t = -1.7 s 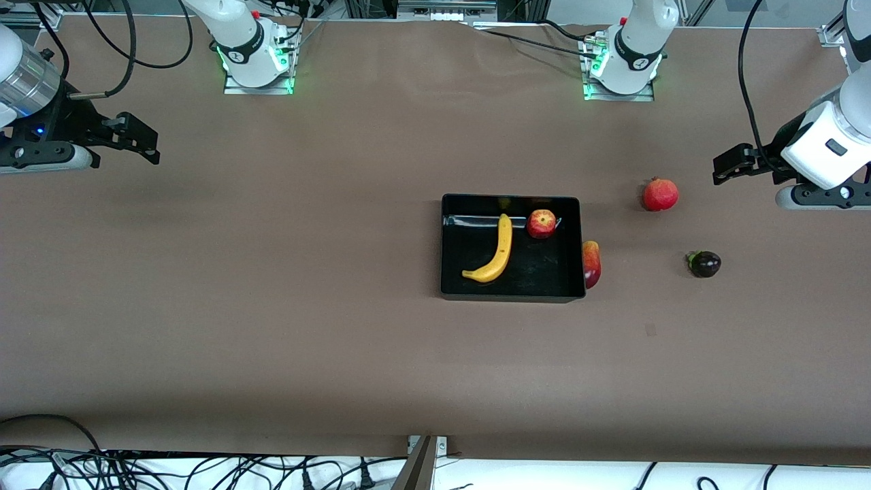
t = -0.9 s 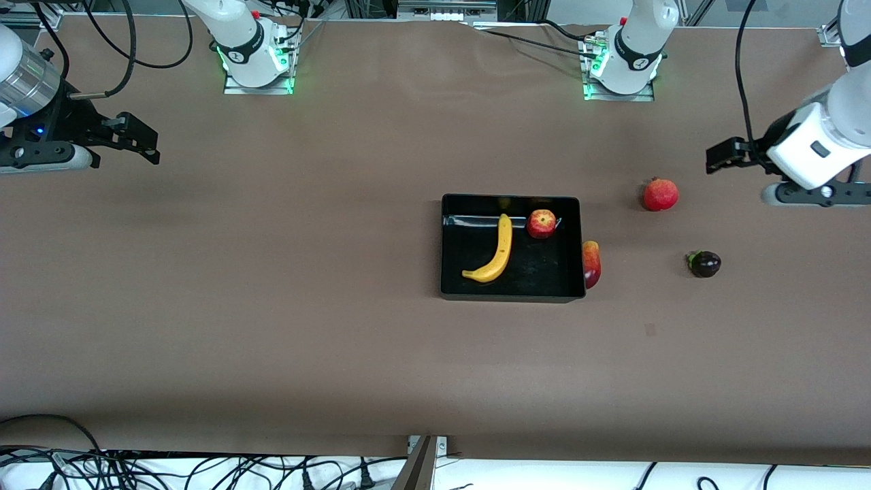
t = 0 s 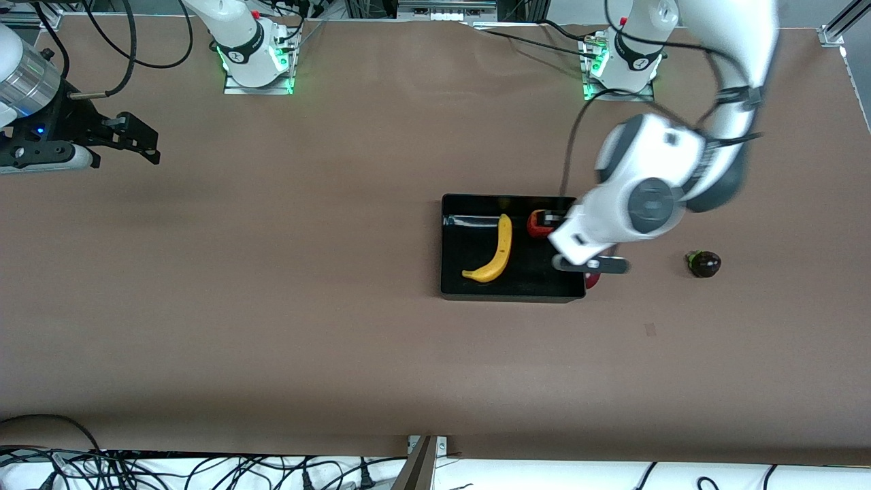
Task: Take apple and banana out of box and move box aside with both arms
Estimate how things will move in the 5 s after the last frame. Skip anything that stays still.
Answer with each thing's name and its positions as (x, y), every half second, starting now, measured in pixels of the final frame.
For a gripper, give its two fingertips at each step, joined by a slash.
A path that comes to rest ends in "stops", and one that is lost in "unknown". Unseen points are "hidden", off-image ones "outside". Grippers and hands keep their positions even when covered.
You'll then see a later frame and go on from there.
small red-yellow apple: (542, 223) (542, 223) (542, 223) (542, 223) (630, 216) (629, 221) stops
robot's left gripper: (544, 222)/(585, 224) (523, 217)/(560, 220) (519, 215)/(551, 218) (529, 216)/(554, 219) (605, 204)/(632, 211) (625, 213)/(648, 221) (610, 208)/(641, 220) (567, 211)/(607, 221) (493, 235)/(528, 246) (485, 240)/(516, 248) (492, 245)/(505, 248)

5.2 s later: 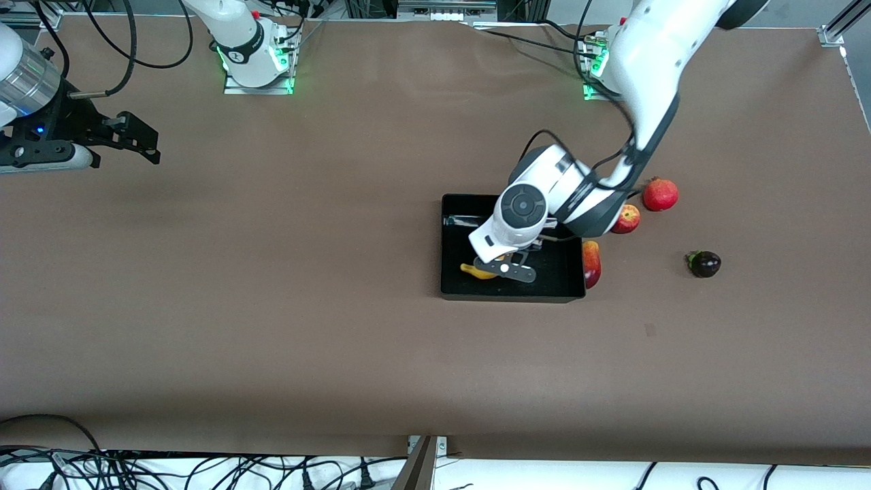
yellow banana: (494, 249) (588, 250) (656, 277) (657, 284) stops
robot's left gripper: (503, 242)/(516, 245) (594, 237)/(610, 238) (679, 269)/(693, 270) (656, 276)/(670, 278) (651, 271)/(689, 277) (697, 223)/(750, 229) (740, 198)/(797, 197) (725, 183)/(780, 182) stops
robot's right gripper: (100, 163)/(156, 160) (100, 163)/(156, 160) (100, 164)/(156, 160) (100, 164)/(156, 160) (100, 165)/(155, 162) (122, 183)/(174, 179) (238, 188)/(285, 180) (362, 211)/(402, 207) (415, 229)/(452, 227) (431, 238)/(454, 237) (433, 246)/(434, 246)

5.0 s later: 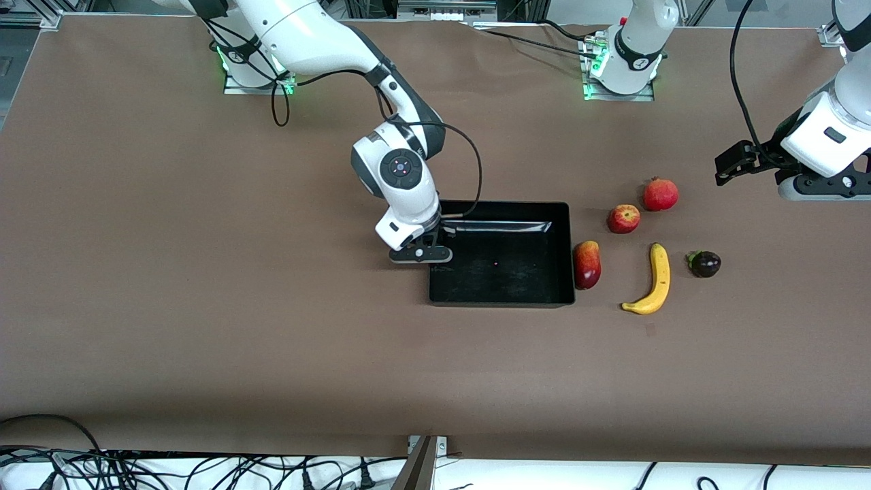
black rectangular box: (501, 253) (466, 260) (348, 264) (261, 254) (252, 244) stops
robot's right gripper: (432, 247)/(433, 246) (387, 254)/(389, 254) (276, 267)/(277, 267) (190, 255)/(191, 255) (190, 243)/(191, 243) (194, 241)/(195, 241) (177, 248)/(204, 245) (156, 237)/(198, 231) (128, 200)/(177, 194) (126, 190)/(175, 183) (113, 178)/(164, 171)

